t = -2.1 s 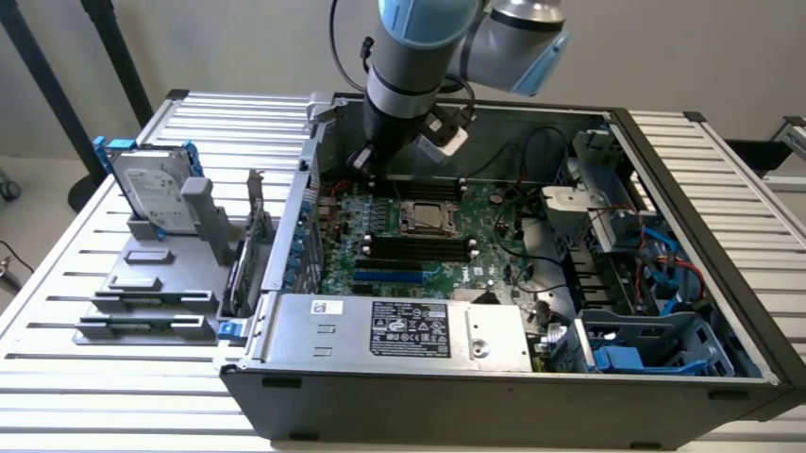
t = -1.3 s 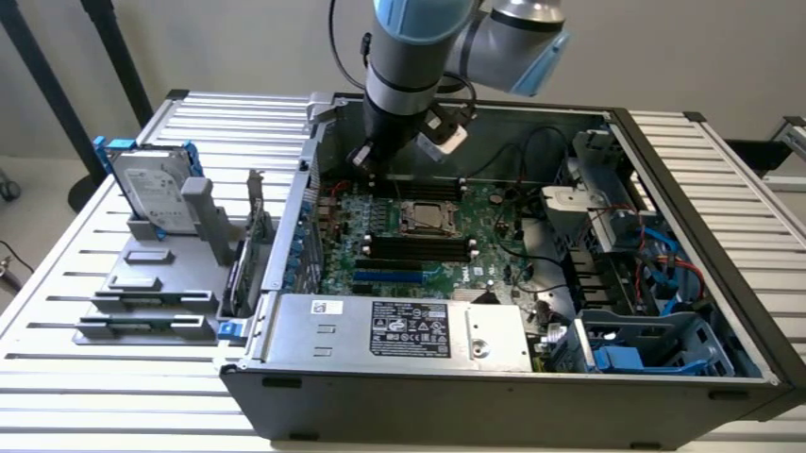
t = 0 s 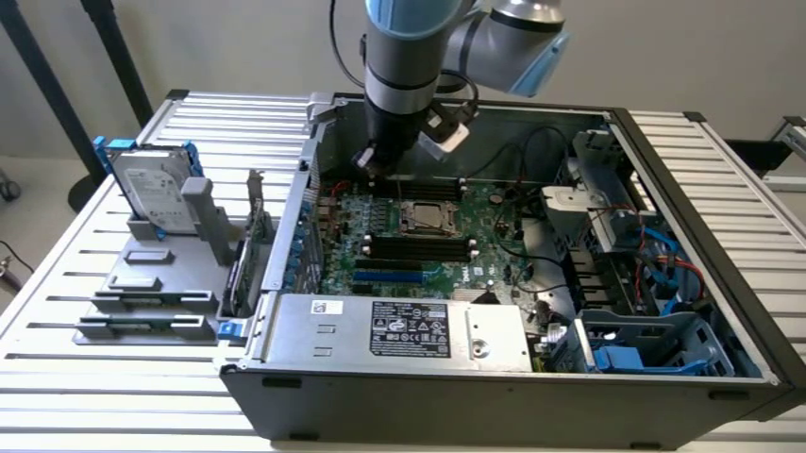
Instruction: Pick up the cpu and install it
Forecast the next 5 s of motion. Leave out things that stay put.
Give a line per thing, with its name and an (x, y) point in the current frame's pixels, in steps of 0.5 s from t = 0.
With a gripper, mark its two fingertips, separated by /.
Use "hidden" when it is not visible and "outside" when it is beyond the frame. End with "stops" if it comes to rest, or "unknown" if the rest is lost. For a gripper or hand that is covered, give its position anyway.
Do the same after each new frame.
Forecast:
metal CPU socket lever: (399, 187) (402, 187) (406, 187) (412, 187) (414, 187) stops
gripper: (388, 171)/(388, 171) (392, 171)/(392, 171) (396, 172)/(396, 171) (398, 173)/(398, 173) (398, 177)/(399, 177) (399, 182)/(399, 181) (401, 184)/(401, 184) stops

